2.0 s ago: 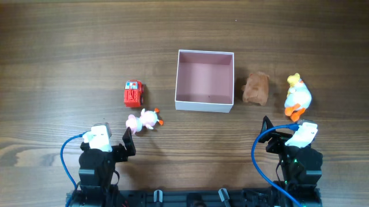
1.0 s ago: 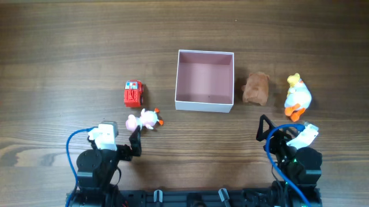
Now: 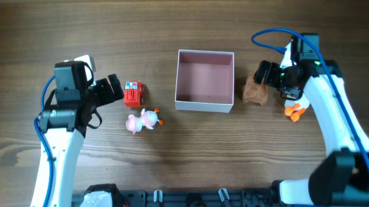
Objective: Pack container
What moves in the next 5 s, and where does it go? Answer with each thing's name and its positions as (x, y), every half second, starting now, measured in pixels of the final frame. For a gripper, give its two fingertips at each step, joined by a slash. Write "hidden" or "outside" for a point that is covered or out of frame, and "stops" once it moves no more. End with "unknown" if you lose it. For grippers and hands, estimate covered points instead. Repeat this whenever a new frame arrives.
brown plush animal: (256, 89) (245, 83) (200, 64) (192, 73) (192, 72) (192, 72) (190, 73) (190, 73) (190, 74) (190, 74) hidden
white plush duck with yellow head: (298, 97) (298, 97) (298, 97) (298, 97) (298, 97) (270, 91) (235, 84) (212, 78) stops
red toy truck: (134, 94) (134, 94) (134, 94) (134, 94) (134, 94) (134, 94) (134, 94) (134, 94) (134, 94) (134, 94) (157, 88)
robot's left gripper: (90, 91)/(119, 83) (92, 94)/(120, 86) (92, 94)/(120, 86) (92, 94)/(120, 86) (92, 94)/(120, 86) (92, 94)/(120, 86) (92, 94)/(120, 86) (92, 94)/(120, 86) (93, 93)/(121, 84) (115, 90)/(140, 86) (124, 100)/(139, 100)
robot's right gripper: (255, 77)/(281, 86) (258, 87)/(259, 88) (193, 68)/(196, 68) (181, 71)/(201, 68) (284, 74)/(307, 91) (294, 96)/(300, 100) (219, 66)/(223, 67) (205, 76)/(222, 78) (242, 68)/(268, 78) (263, 74)/(286, 93) (262, 76)/(286, 95)

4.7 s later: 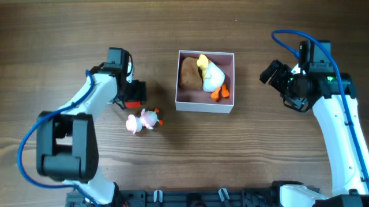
red toy truck: (134, 94) (173, 85) (198, 87) (196, 97) (196, 98) (197, 98) (197, 98) (195, 99) stops
pink toy figure with orange feet: (144, 121) (144, 121) (144, 121) (144, 121) (144, 121) (151, 106) (182, 79) (211, 83) (219, 100) stops
robot's left gripper: (121, 97)/(143, 96) (129, 92)/(145, 93) (188, 80)/(196, 94) (188, 80)/(202, 101) (134, 116)/(157, 121) (142, 114)/(152, 117) (187, 70)/(187, 70) (222, 91)/(233, 104) (180, 67)/(206, 87) (48, 110)/(86, 91) (48, 110)/(86, 91)
robot's right gripper: (263, 76)/(286, 94) (262, 77)/(286, 95) (262, 77)/(286, 95) (262, 78)/(286, 96) (263, 78)/(287, 96) (263, 80)/(286, 98) (262, 81)/(286, 98) (262, 81)/(286, 99) (263, 80)/(288, 92) (272, 98)/(306, 93) (271, 99)/(305, 94)

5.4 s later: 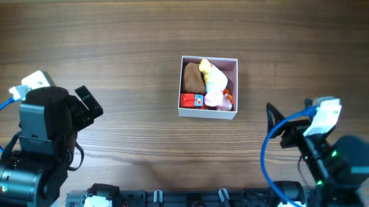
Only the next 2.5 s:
robot's left gripper: (48, 110)/(86, 91) (48, 110)/(85, 91) (48, 110)/(85, 91) (61, 106)/(97, 94) (96, 126)/(123, 120) (97, 126)/(124, 120)
robot's right gripper: (269, 103)/(304, 99) (256, 121)/(286, 118) stops

